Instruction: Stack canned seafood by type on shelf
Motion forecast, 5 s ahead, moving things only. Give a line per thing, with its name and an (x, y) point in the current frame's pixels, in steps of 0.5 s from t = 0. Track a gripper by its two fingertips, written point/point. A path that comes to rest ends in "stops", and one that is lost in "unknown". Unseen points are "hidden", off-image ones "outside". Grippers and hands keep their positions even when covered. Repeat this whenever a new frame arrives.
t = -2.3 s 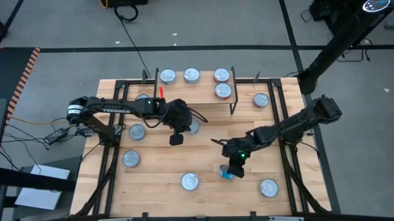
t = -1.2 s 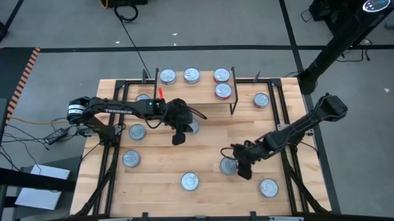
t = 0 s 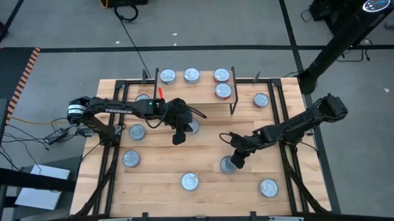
teal-labelled seafood can: (228, 165) (222, 150) (225, 132) (228, 128) (219, 149) (214, 160) (214, 161) (213, 159) (212, 157) (210, 158) (208, 155)
robot's left gripper: (192, 131)/(192, 131) (192, 131)/(192, 131) (192, 129)/(192, 129) (192, 125)/(192, 126) (195, 129)/(195, 129) (197, 140)/(198, 141) (209, 142)/(209, 142) (211, 147)/(211, 147) (211, 149)/(211, 149) (210, 150)/(210, 150) (209, 152)/(209, 152)
robot's right gripper: (232, 158)/(232, 157) (227, 143)/(227, 143) (229, 126)/(229, 125) (231, 121)/(231, 121) (218, 144)/(218, 144) (217, 157)/(217, 157) (224, 176)/(224, 176) (218, 167)/(218, 167) (216, 164)/(216, 164) (213, 162)/(213, 162) (209, 158)/(210, 158)

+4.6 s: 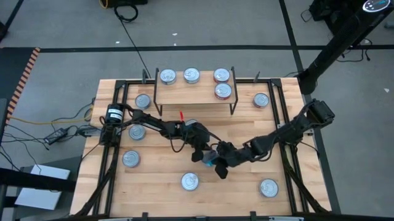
teal-labelled seafood can: (210, 158) (207, 154) (206, 148) (206, 149) (206, 150) (206, 152) (205, 154) stops
silver-lidded seafood can: (191, 127) (192, 128) hidden hidden hidden hidden hidden hidden hidden hidden (195, 134)
robot's left gripper: (210, 151)/(210, 151) (208, 150)/(208, 150) (207, 142)/(207, 142) (206, 136)/(206, 136) (206, 141)/(206, 141) (206, 143)/(206, 143) (207, 149)/(207, 149) (208, 151)/(208, 151) (203, 144)/(203, 146) (195, 143)/(194, 149) (195, 141)/(195, 148)
robot's right gripper: (211, 162)/(211, 162) (210, 158)/(210, 158) (210, 157)/(210, 157) (213, 156)/(213, 156) (210, 158)/(210, 158) (208, 156)/(208, 156) (205, 155)/(205, 155) stops

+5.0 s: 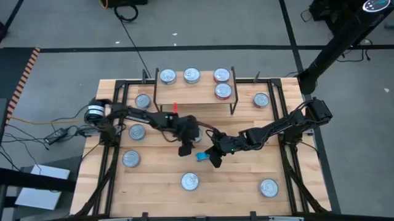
teal-labelled seafood can: (204, 156) (200, 161) (199, 162) (199, 162) (200, 160) (202, 159) (204, 156) hidden hidden hidden hidden
robot's left gripper: (195, 141)/(195, 148) (192, 146)/(191, 153) (193, 150)/(196, 158) (193, 155)/(199, 166) (196, 157)/(203, 167) (196, 154)/(203, 162) (201, 152)/(206, 158) (202, 137)/(205, 143) (193, 91)/(196, 96) stops
robot's right gripper: (206, 153)/(206, 153) (208, 154)/(208, 153) (209, 161)/(209, 160) (219, 155)/(219, 154) (225, 148)/(225, 147) (224, 148)/(225, 146) (223, 148)/(224, 146) (223, 147)/(223, 146) (222, 145)/(223, 144) stops

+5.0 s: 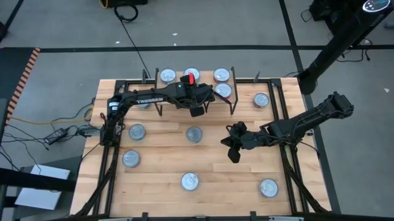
robot's left gripper: (194, 88)/(197, 96) (197, 92)/(199, 99) (212, 101)/(212, 101) (220, 121)/(220, 121) (214, 136)/(214, 136) (192, 160)/(192, 160) (180, 178)/(180, 178) (180, 171)/(180, 172) (185, 172)/(187, 175) (187, 173)/(188, 175) (190, 177)/(190, 177)
robot's right gripper: (221, 143)/(221, 141) (221, 143)/(221, 142) (221, 143)/(221, 142) (221, 149)/(222, 148) (223, 156)/(223, 155) (223, 155)/(223, 155) (221, 153)/(221, 153) stops

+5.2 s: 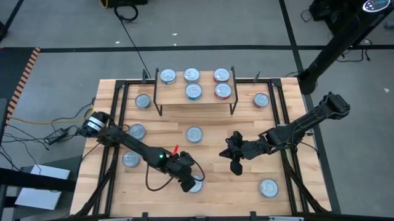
silver-lidded seafood can: (195, 184) (202, 178) (207, 168) (208, 157) (200, 140) (193, 124) (186, 109) (177, 96) (170, 91) stops
robot's left gripper: (191, 175)/(191, 175) (198, 169)/(198, 169) (202, 160)/(202, 160) (202, 148)/(202, 148) (188, 130)/(188, 130) (183, 115)/(183, 115) (179, 104)/(179, 104) (167, 90)/(167, 90) (162, 87)/(162, 87) stops

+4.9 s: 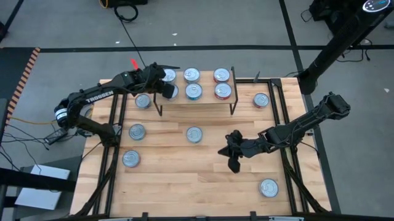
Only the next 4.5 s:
robot's left gripper: (162, 84)/(163, 85) (169, 92)/(171, 94) (177, 97)/(177, 97) (180, 97)/(180, 97) (180, 97)/(180, 97) (182, 97)/(182, 97) (196, 100)/(196, 100) (196, 112)/(196, 112) (202, 107)/(202, 107) (207, 101)/(207, 101)
robot's right gripper: (218, 153)/(218, 152) (217, 146)/(218, 145) (216, 137)/(216, 137) (216, 129)/(216, 129) (216, 123)/(216, 123) (215, 122)/(216, 122) (212, 123)/(212, 123) (209, 125)/(210, 125) (210, 117)/(210, 117) (212, 118)/(212, 118)

